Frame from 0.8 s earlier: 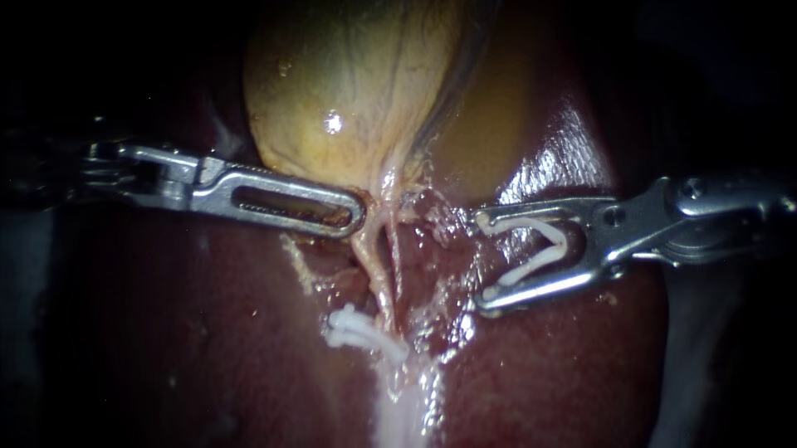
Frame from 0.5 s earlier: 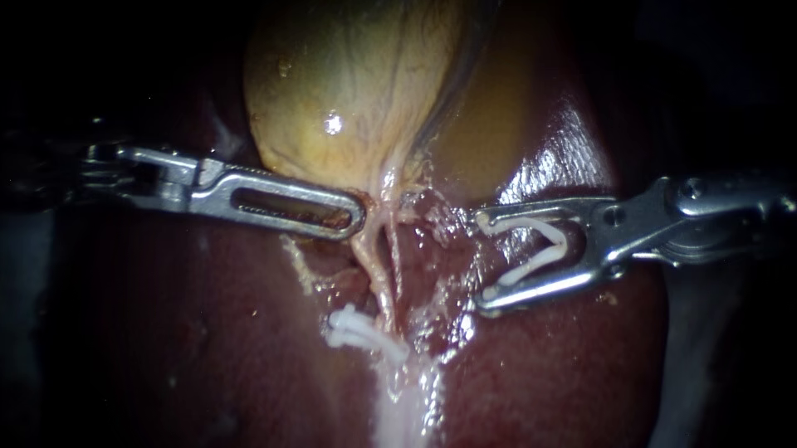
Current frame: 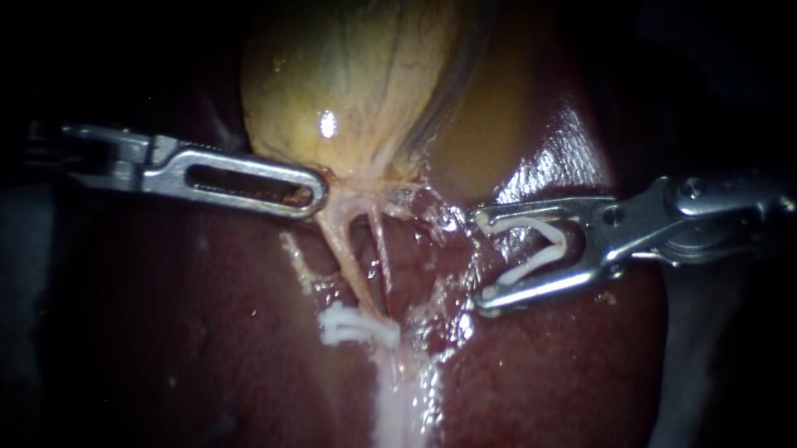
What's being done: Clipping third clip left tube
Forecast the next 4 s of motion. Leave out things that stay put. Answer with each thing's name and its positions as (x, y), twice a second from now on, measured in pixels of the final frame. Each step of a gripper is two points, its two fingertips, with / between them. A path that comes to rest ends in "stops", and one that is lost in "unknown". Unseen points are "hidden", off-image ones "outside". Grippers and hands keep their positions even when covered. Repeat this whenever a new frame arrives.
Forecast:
white surgical clip: (526, 251) (519, 251) (468, 253) (404, 265) (363, 278) (341, 284) (330, 275) (323, 258) (318, 245)
pale pink duct: (351, 268) (328, 250) stops
pair of white clips: (357, 327) (346, 313) (346, 311) (347, 312) (347, 312) (345, 312) (345, 310) (348, 307) (350, 304)
left gripper: (326, 192)/(324, 199) (300, 173)/(298, 180) (296, 170)/(294, 178) (298, 172)/(296, 180) (300, 173)/(297, 180) (302, 173)/(299, 180) stops
right gripper: (474, 215)/(476, 305) (465, 217)/(469, 306) (416, 221)/(415, 307) (361, 231)/(347, 317) (331, 247)/(310, 328) (314, 254)/(291, 332) (300, 245)/(277, 320) (291, 231)/(269, 301) (284, 220)/(261, 286)

